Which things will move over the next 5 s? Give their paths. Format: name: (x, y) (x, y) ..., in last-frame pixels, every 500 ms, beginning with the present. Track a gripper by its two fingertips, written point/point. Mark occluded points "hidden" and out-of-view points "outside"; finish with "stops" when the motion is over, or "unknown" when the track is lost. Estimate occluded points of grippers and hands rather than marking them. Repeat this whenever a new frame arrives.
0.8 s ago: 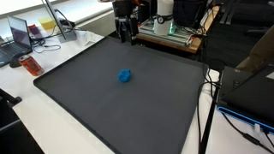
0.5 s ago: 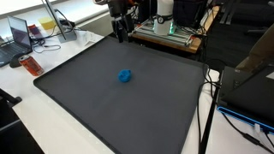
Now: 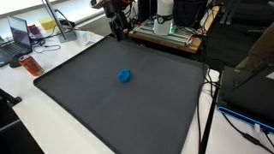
gripper: (120, 41)/(127, 39) (119, 39)/(124, 38) (119, 36)/(124, 37) (122, 28)/(128, 29) (127, 21)/(137, 21) (130, 10)/(142, 12) (131, 8)/(144, 10) (131, 8)/(144, 10) (133, 7)/(145, 11) (136, 4)/(148, 10) (134, 4)/(147, 9)

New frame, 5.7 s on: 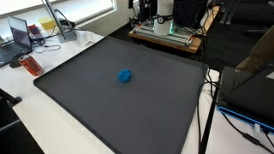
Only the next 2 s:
gripper: (130, 8)/(143, 14) (128, 9)/(141, 14) (128, 18)/(141, 24) (126, 27)/(139, 35) (126, 31)/(139, 40)

